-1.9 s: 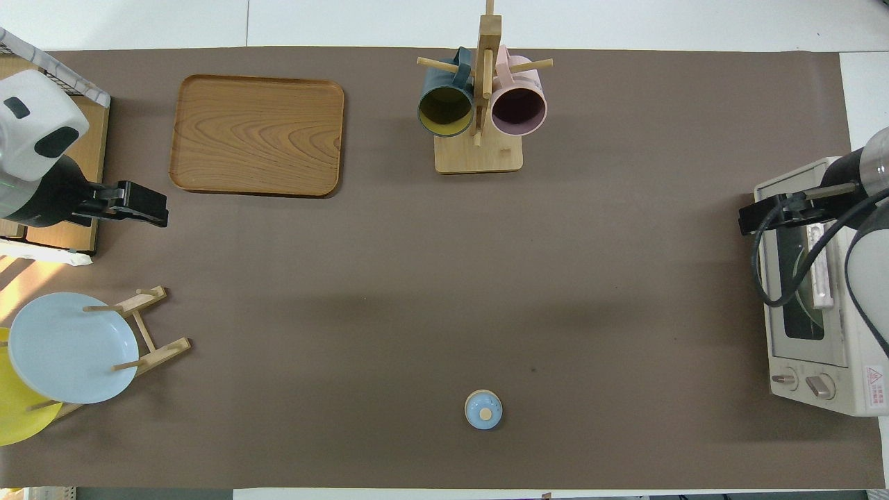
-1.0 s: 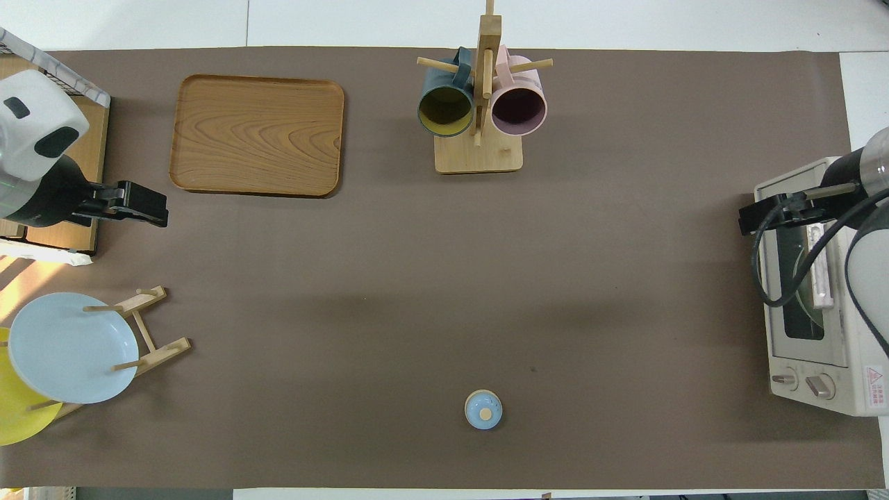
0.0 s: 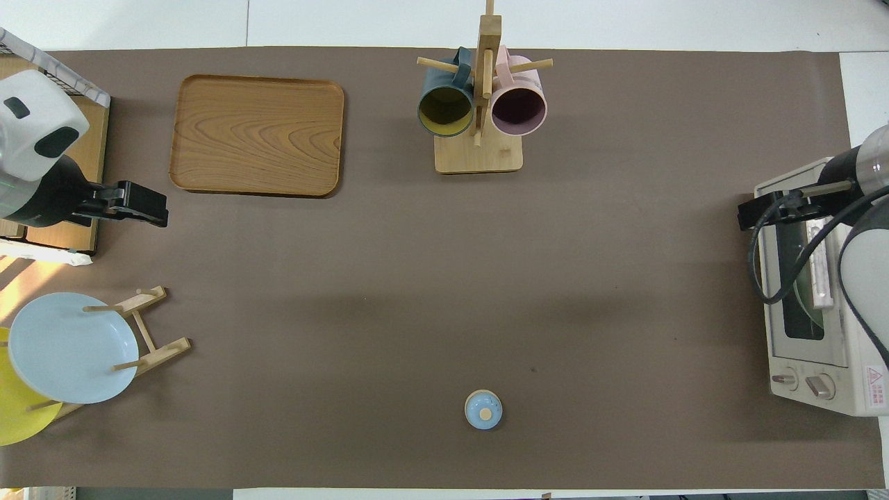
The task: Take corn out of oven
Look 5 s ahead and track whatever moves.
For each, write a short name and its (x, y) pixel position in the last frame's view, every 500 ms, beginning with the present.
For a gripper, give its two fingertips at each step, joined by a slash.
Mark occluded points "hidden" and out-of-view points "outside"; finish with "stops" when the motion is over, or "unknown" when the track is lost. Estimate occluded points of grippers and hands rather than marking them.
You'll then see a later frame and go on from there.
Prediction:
toaster oven door: (802, 265) (802, 265) (802, 265) (802, 265) (802, 265) (794, 265) (773, 265) (744, 268) (724, 271) stops
robot's right gripper: (810, 222)/(762, 227) (803, 237)/(801, 238) (809, 239)/(809, 239) (828, 245)/(828, 245) (824, 249)/(823, 249) (815, 249)/(814, 249) (773, 248)/(773, 248) (708, 246)/(708, 246) (670, 250)/(669, 250) (665, 251)/(665, 251) (653, 245)/(643, 246)

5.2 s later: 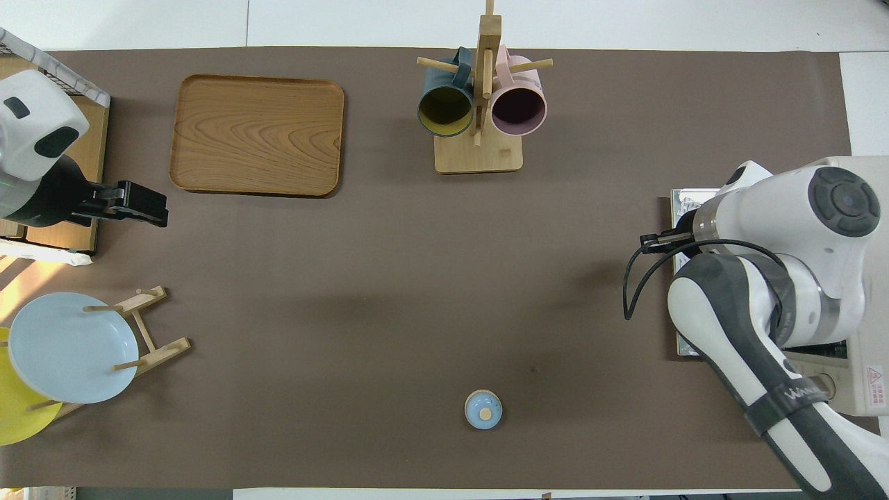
light green plate: hidden hidden (793, 281) (791, 282) (788, 278) hidden hidden (474, 285) stops
yellow corn cob: hidden hidden (789, 278) (785, 279) (781, 276) hidden hidden (495, 285) (489, 284) hidden (472, 285)
robot's left gripper: (159, 215)/(86, 216) (159, 215)/(86, 216) (159, 215)/(86, 216) (159, 215)/(86, 216) (159, 215)/(86, 216) (159, 215)/(86, 216) (159, 215)/(86, 216) (159, 215)/(86, 216) (158, 215)/(86, 216) (158, 215)/(85, 216) (187, 213)/(116, 209)
robot's right gripper: (659, 245)/(649, 247) (745, 265)/(724, 264) (753, 277)/(726, 276) (738, 285)/(733, 285) (731, 284)/(729, 284) (678, 273)/(676, 273) (557, 271)/(555, 271) (435, 279)/(433, 279) (428, 270)/(416, 268) (468, 244)/(459, 243) (570, 250)/(570, 250)

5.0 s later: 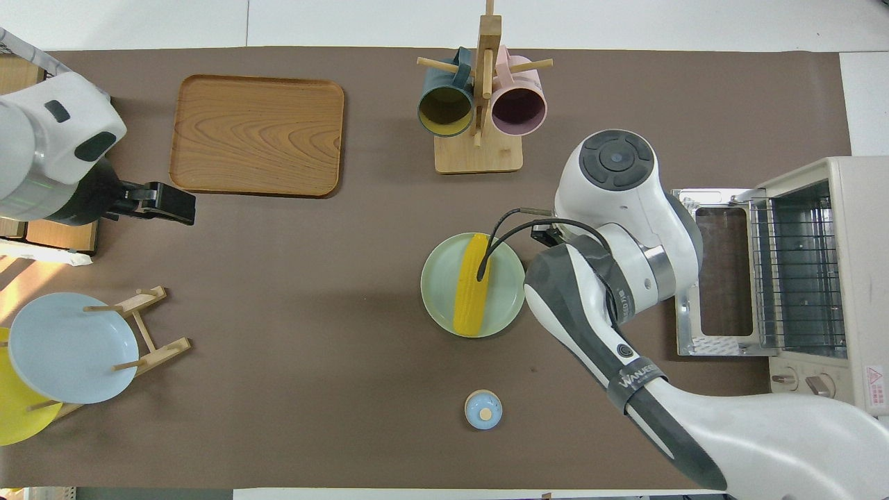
toaster oven door: (721, 272) (721, 272) (721, 272) (721, 272) (741, 269) (792, 265) (802, 265) stops
yellow corn cob: (472, 285) (472, 285) (472, 285) (472, 285) (472, 285) (472, 285) (452, 268) (369, 207) (259, 151) (240, 128) (250, 118)
robot's left gripper: (184, 213)/(113, 210) (312, 228)/(249, 218) (439, 248)/(384, 238) (486, 281)/(438, 266) (494, 289)/(447, 274) (491, 295)/(455, 284) (479, 280)/(452, 274) (384, 207)/(353, 208) (263, 155)/(233, 158) (263, 128)/(236, 130) (264, 123)/(238, 126)
robot's right gripper: (568, 249)/(568, 249) (632, 268)/(632, 268) (662, 267)/(661, 267) (671, 266)/(670, 266) (733, 261)/(732, 261) (810, 259)/(809, 259) (820, 265)/(818, 265) (800, 244)/(757, 250) (797, 225)/(725, 238) stops

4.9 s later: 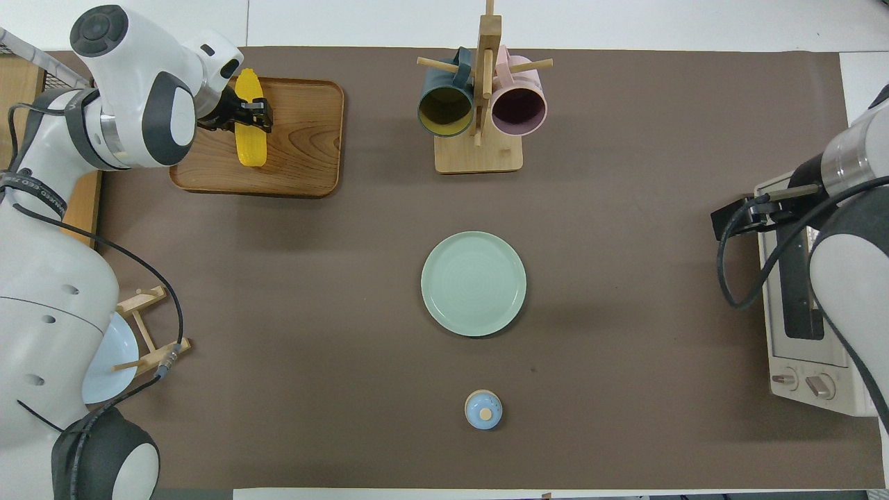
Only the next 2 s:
robot's left gripper: (263, 124)/(238, 126) (268, 122)/(234, 125) (259, 111)/(210, 115) (180, 122)/(116, 127) (126, 194)/(50, 200)

